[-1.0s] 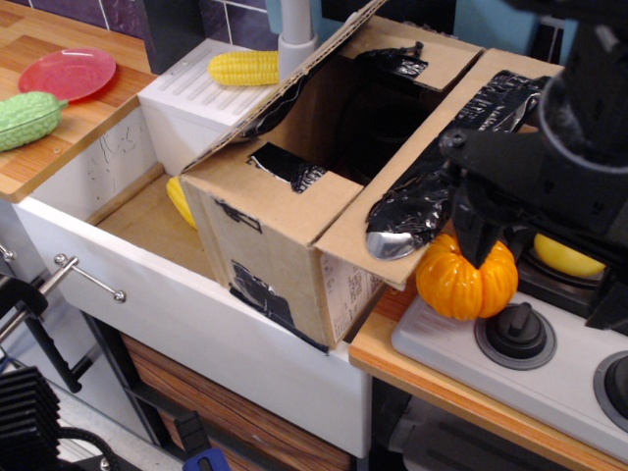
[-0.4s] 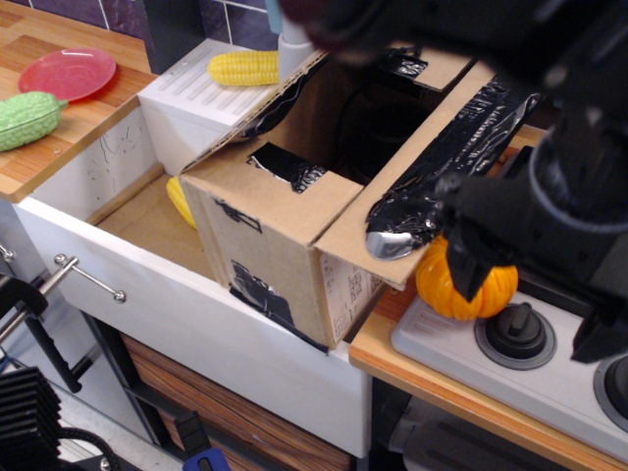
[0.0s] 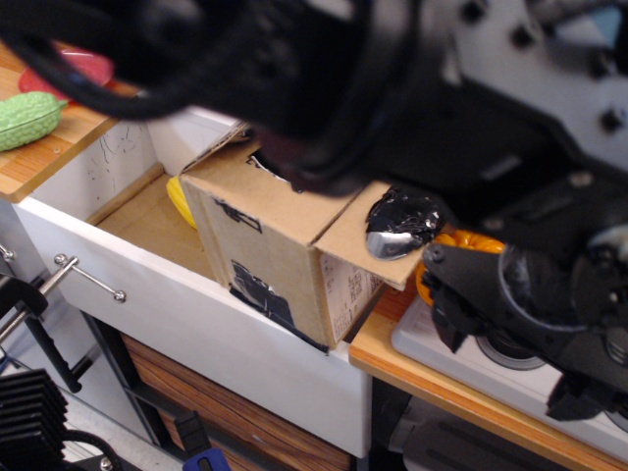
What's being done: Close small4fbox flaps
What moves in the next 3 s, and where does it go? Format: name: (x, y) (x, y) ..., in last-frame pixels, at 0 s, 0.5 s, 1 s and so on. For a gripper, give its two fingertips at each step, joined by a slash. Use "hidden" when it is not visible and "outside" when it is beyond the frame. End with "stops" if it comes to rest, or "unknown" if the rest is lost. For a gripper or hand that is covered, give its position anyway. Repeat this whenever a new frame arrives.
taped cardboard box flap: (444, 157) (444, 157) (444, 157) (433, 148) (398, 130) (375, 126) (361, 131)
black robot gripper: (454, 351)/(555, 415) (461, 294)/(553, 347) (473, 272)/(560, 327) (452, 221)/(527, 285) (404, 162)/(469, 231) (361, 145)/(420, 212) (321, 155)/(378, 217)

